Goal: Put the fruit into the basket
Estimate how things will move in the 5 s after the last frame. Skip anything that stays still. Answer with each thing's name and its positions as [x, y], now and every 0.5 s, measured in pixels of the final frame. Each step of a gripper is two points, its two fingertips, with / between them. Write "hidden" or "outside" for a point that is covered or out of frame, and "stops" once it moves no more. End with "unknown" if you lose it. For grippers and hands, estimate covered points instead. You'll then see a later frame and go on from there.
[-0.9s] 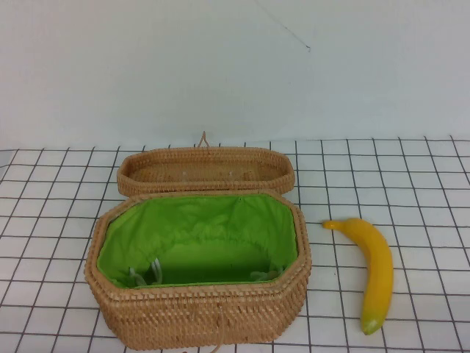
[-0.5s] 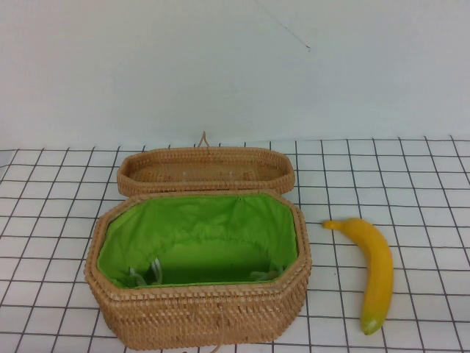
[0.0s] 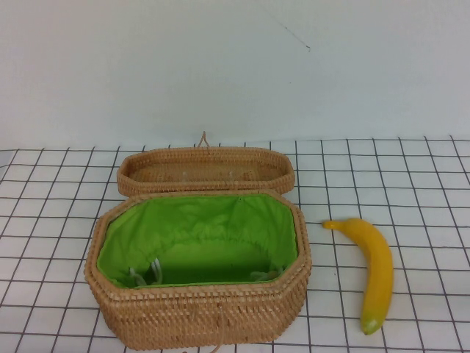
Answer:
yellow banana: [372, 268] [372, 268] [372, 268] [372, 268] [372, 268] [372, 268] [373, 269] [391, 181] [303, 115] [203, 224] [211, 265]
robot's right gripper: outside outside outside outside [451, 225]/[460, 224] [383, 254]/[417, 249] [359, 262]/[390, 260] [385, 207]/[406, 202] [285, 115]/[298, 103] [197, 226]/[194, 202] [195, 249]/[197, 218]

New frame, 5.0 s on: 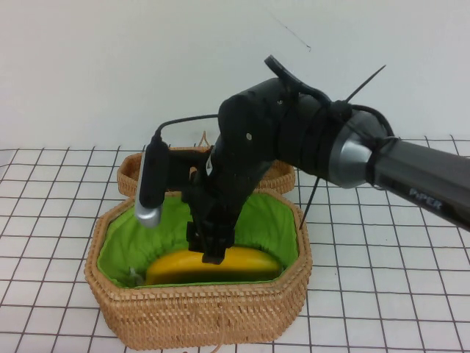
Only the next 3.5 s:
robot's right gripper: [195, 249]/[197, 218] [251, 155]/[252, 153] [303, 107]/[303, 107] [349, 55]/[349, 55] outside outside outside outside

